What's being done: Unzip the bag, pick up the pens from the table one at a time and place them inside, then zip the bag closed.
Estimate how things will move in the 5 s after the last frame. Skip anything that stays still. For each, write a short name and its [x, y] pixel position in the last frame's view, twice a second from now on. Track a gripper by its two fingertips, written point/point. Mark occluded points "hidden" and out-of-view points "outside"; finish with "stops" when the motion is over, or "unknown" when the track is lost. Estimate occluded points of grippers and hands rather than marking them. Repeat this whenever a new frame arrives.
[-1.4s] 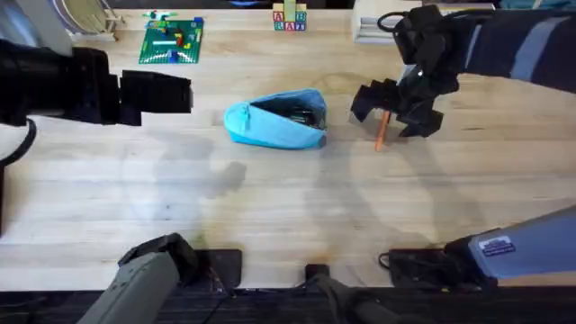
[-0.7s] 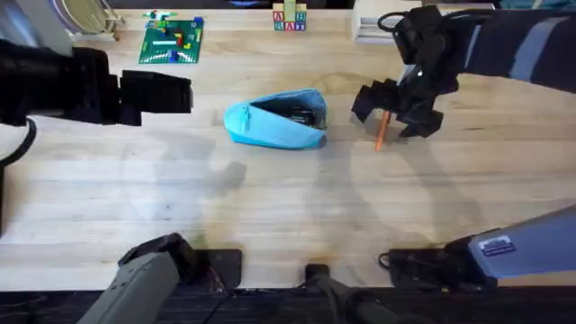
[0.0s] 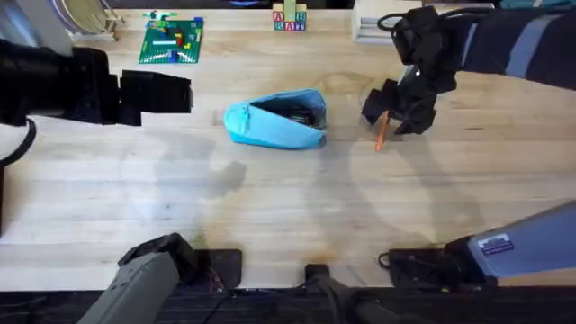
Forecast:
orange pen with black tip: [386, 117] [390, 110] [393, 102] [393, 90] [364, 64] [314, 76] [298, 82] [294, 95] [291, 108] [289, 115] [289, 115]
robot's right gripper: [376, 121]/[397, 129] [386, 124]/[387, 124] [387, 123]/[387, 123] [402, 89]/[402, 89] [364, 65]/[364, 65] [316, 80]/[316, 80] [299, 86]/[299, 86] [290, 105]/[290, 105] [287, 129]/[290, 100] [286, 134]/[291, 95] [288, 108]/[302, 64]

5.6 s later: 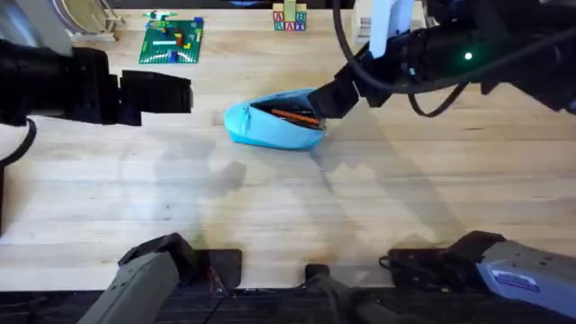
robot's left gripper: [136, 94]/[188, 97] [136, 94]/[188, 97] [138, 90]/[188, 104] [151, 82]/[190, 107] [159, 79]/[182, 118] [178, 82]/[189, 120] [190, 79]/[198, 118] [198, 78]/[206, 114] [212, 82]/[218, 116] stops
robot's right gripper: [312, 93]/[347, 62] [320, 99]/[357, 72] [321, 99]/[358, 72] [321, 99]/[358, 72] [321, 99]/[358, 72] [321, 99]/[358, 72] [321, 99]/[358, 72] [320, 99]/[358, 72] [320, 98]/[358, 73] [323, 106]/[364, 89] [305, 118]/[353, 107]

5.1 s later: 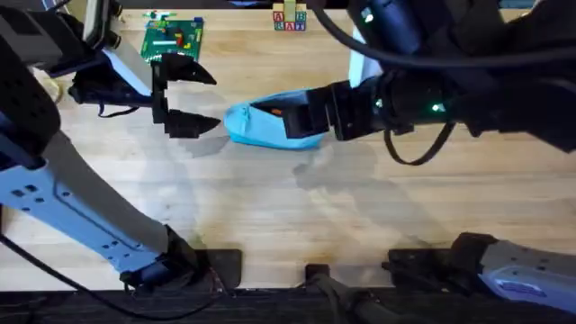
robot's right gripper: [301, 121]/[350, 110] [291, 124]/[343, 122] [263, 126]/[314, 127] [238, 121]/[291, 123] [224, 120]/[278, 121] [222, 116]/[276, 119] [221, 117]/[275, 120] [211, 116]/[266, 117] [215, 116]/[267, 119] [225, 113]/[273, 119] [224, 114]/[271, 120]

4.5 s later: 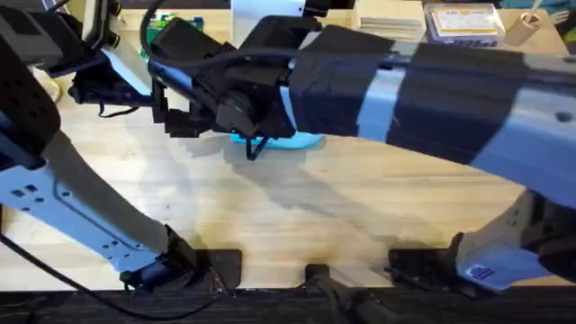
robot's right gripper: [225, 113]/[273, 119] [224, 114]/[271, 120] [230, 113]/[274, 119] [236, 109]/[272, 115] [237, 110]/[268, 115] [241, 111]/[264, 115] [244, 111]/[259, 114] [239, 107]/[252, 108] [244, 107]/[248, 107] [246, 107]/[247, 107] [251, 111]/[251, 111]

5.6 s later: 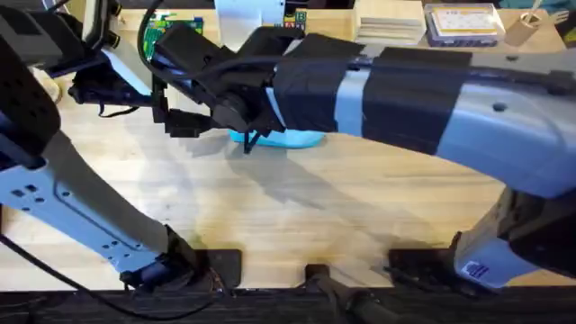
robot's left gripper: [214, 81]/[220, 115] [218, 81]/[223, 115] [234, 84]/[236, 117] [234, 86]/[236, 116] [234, 94]/[234, 122] [238, 108]/[238, 109] [238, 109]/[238, 109] [240, 109]/[240, 109] stops
robot's right gripper: [247, 106]/[247, 106] [246, 106]/[246, 106] [246, 106]/[246, 106] [246, 106]/[246, 106] [246, 106]/[246, 106] [246, 106]/[246, 106] [255, 109]/[256, 109] [265, 107]/[265, 107] [268, 102]/[268, 102] [276, 103]/[276, 103] [308, 104]/[308, 104]

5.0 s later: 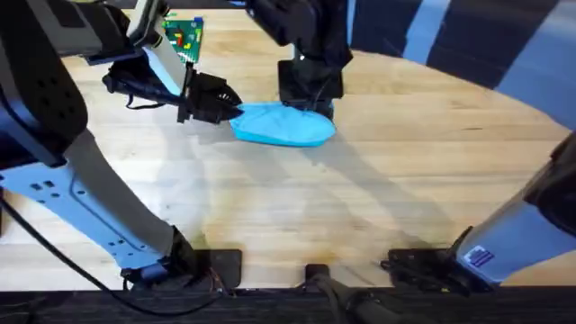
robot's right gripper: [308, 104]/[308, 104] [324, 103]/[324, 103] [337, 104]/[337, 104] [356, 101]/[356, 101] [388, 89]/[389, 89] [390, 90]/[390, 90] [387, 79]/[387, 79] [373, 57]/[419, 61] [369, 77]/[425, 82] [344, 74]/[393, 83] [339, 74]/[387, 84]

